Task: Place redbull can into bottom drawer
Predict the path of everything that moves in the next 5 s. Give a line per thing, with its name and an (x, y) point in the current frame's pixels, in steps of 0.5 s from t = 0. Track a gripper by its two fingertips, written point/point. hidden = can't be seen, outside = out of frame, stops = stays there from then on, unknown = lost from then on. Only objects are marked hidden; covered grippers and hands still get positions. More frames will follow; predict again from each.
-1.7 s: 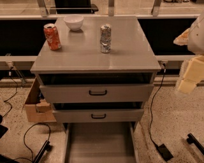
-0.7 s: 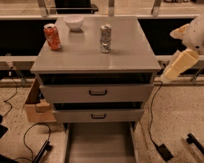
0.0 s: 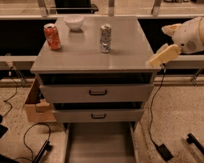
silver Red Bull can: (106, 39) (106, 39) (106, 39) (106, 39) (106, 39) (106, 39) (106, 39) (106, 39) (105, 39) (111, 36) (118, 38)
white gripper with yellow fingers: (147, 65)/(163, 29) (142, 63)/(157, 29) (135, 57)/(151, 27) (128, 50)/(145, 24) (121, 43)/(140, 21) (113, 40)/(131, 20) (106, 38)/(122, 22) (100, 36)/(112, 24) (97, 32)/(103, 25) (102, 30)/(109, 22) (108, 32)/(116, 21)

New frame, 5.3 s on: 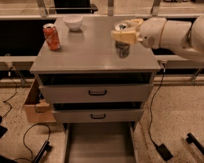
silver Red Bull can: (122, 40) (122, 67) (125, 93) (123, 103) (117, 107) (106, 119) (96, 128) (94, 130) (87, 135) (84, 139) (82, 141)
white gripper with yellow fingers: (112, 34)/(120, 23) (114, 62)/(122, 51) (117, 89)/(126, 78) (116, 100)/(124, 90) (110, 105)/(117, 94) (99, 119)/(105, 108) (90, 129)/(95, 117) (88, 131)/(93, 120) (82, 136)/(86, 126) (79, 140)/(83, 130) (77, 142)/(81, 133)

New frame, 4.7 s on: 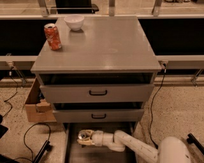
silver Red Bull can: (83, 140) (82, 142) (81, 144) stops
white gripper with yellow fingers: (77, 141)/(81, 131) (76, 143)/(80, 134) (76, 145)/(79, 136) (75, 146)/(79, 136) (74, 147)/(78, 136) (74, 149)/(78, 134) (75, 153)/(80, 131) (78, 156)/(83, 129) (82, 158)/(86, 131) (85, 161)/(88, 135) (88, 162)/(90, 138)

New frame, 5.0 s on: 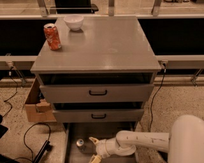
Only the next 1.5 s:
white gripper with yellow fingers: (88, 162)/(90, 138) (92, 162)/(94, 142) (96, 162)/(99, 146) (98, 162)/(102, 148)

